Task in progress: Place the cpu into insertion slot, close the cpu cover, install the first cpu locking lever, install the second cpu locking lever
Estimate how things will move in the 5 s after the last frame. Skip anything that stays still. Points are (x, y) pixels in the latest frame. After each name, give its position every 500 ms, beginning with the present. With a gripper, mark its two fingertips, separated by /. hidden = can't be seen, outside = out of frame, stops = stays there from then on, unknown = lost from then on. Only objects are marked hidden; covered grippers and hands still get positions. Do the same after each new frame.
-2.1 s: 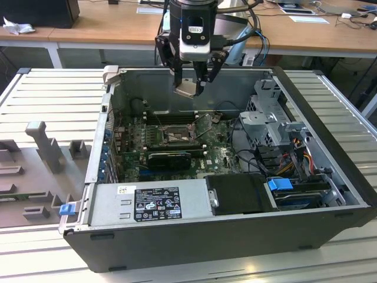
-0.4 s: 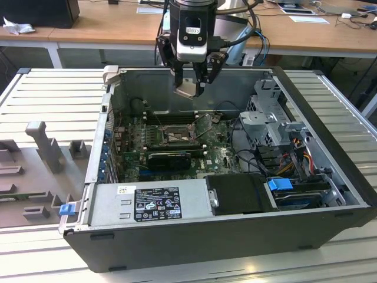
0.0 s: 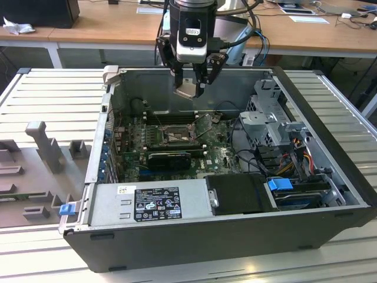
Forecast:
silver square CPU: (187, 90) (187, 91) (188, 91) (188, 92) (189, 93) (190, 94) (190, 95) (191, 96) (192, 98) (192, 101) (191, 105)
gripper: (197, 95)/(180, 88) (198, 96)/(181, 88) (198, 97)/(182, 88) (198, 98)/(183, 89) (197, 100)/(185, 89) (197, 101)/(186, 90) (196, 103)/(187, 91) (196, 104)/(189, 92) (194, 107)/(191, 94) (193, 109)/(191, 96) (193, 113)/(191, 100)

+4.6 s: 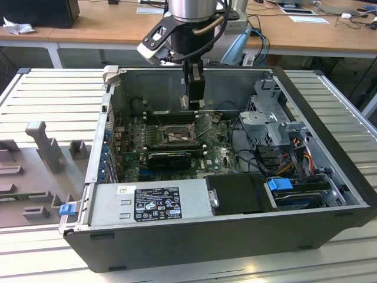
silver square CPU: (192, 102) (191, 106) (189, 110) (188, 114) (186, 117) (185, 119) (183, 122) (182, 124) (181, 126) (180, 127) (179, 129)
gripper: (193, 110)/(191, 97) (193, 114)/(190, 101) (191, 120)/(189, 107) (188, 123)/(186, 110) (187, 125)/(185, 113) (186, 128)/(184, 116) (184, 131)/(182, 118) (183, 132)/(181, 119) (182, 134)/(180, 122) stops

